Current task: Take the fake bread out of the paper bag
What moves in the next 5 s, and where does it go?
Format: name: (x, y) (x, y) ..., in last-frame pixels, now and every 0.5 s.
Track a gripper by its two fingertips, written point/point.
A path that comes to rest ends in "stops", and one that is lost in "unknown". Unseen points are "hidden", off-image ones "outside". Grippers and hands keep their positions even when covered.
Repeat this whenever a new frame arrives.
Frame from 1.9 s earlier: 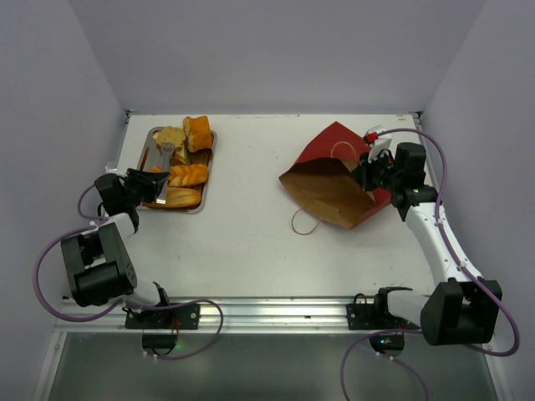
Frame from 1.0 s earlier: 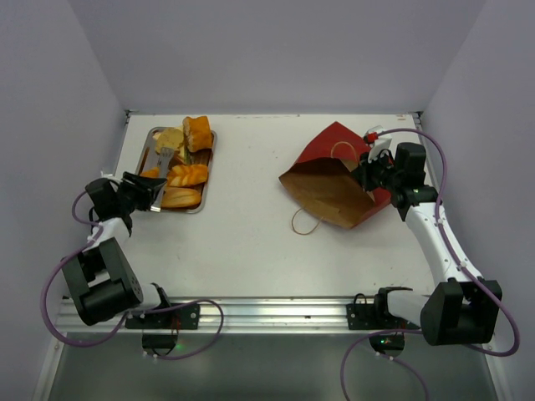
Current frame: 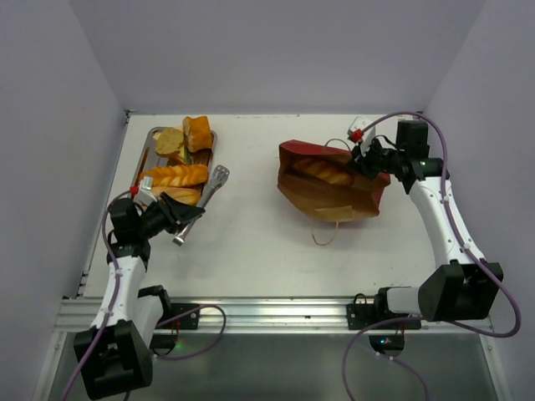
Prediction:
red paper bag: (332, 181) (316, 197) (308, 182) (307, 172) (308, 172) (308, 173) (308, 173) (310, 172) (316, 171) (339, 164) (343, 163)
metal tongs: (201, 205) (216, 229) (217, 235) (228, 236) (255, 217) (271, 194) (275, 189) (279, 185) (277, 185) (262, 213) (210, 195)
long orange baguette: (324, 171) hidden hidden hidden hidden hidden hidden (307, 172) (305, 171) (296, 193) (232, 163)
robot's left gripper: (201, 213)/(203, 210) (214, 237)/(217, 234) (217, 242)/(219, 240) (227, 243)/(230, 241) (256, 220)/(260, 216) (267, 207)/(272, 200) (273, 201)/(278, 193) (282, 191)/(284, 186) (277, 194)/(280, 189) (260, 221)/(263, 217) (205, 198)/(207, 193)
robot's right gripper: (348, 164)/(348, 164) (331, 208)/(331, 208) (311, 193)/(312, 193) (310, 179)/(310, 179) (310, 173)/(310, 172) (310, 176)/(310, 176) (309, 175)/(309, 175) (309, 176)/(309, 176) (315, 172)/(315, 172) (334, 164)/(334, 164) (339, 161)/(339, 161)

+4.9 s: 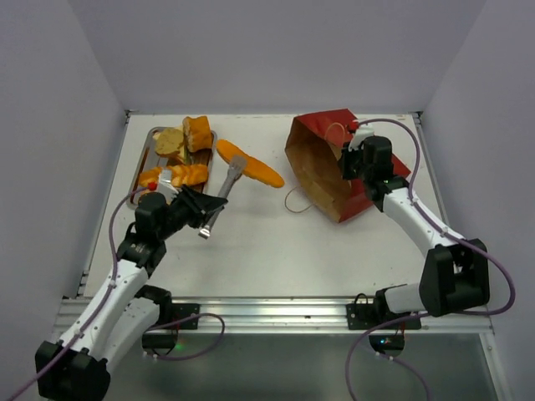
metal tongs: (222, 196) (179, 191) (171, 188) (167, 184) (168, 187) (168, 185) (170, 184) (176, 187) (195, 189) (237, 195) (238, 202)
long orange baguette: (250, 164) (190, 163) (177, 163) (172, 160) (173, 166) stops
robot's left gripper: (223, 205)/(226, 200) (182, 197)/(183, 190) (175, 194)/(175, 186) (172, 191)/(172, 183) (173, 196)/(172, 185) (173, 197)/(171, 183) (175, 196)/(174, 184) (179, 197)/(179, 185) (197, 193)/(197, 189) (240, 201)/(242, 199) (236, 207)/(240, 207)

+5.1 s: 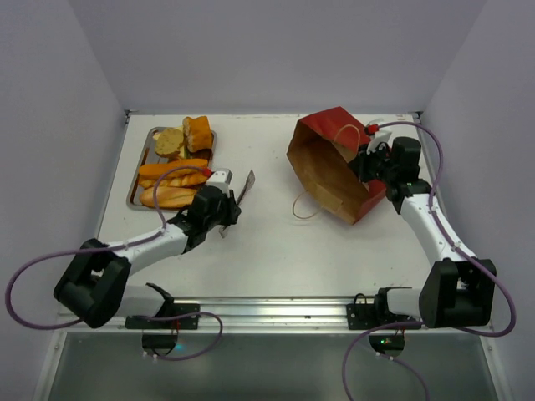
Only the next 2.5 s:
red paper bag: (341, 165) (337, 146) (344, 130) (356, 152) stops
robot's left gripper: (235, 209)/(239, 209) (229, 213)/(241, 215) (223, 206)/(249, 210) (217, 192)/(244, 197) (212, 195)/(240, 200) (198, 187)/(227, 191)
robot's right gripper: (349, 163)/(349, 163) (351, 158)/(351, 158) (371, 117)/(372, 117) (372, 151)/(377, 154) (384, 139)/(415, 147) (405, 156)/(441, 164)

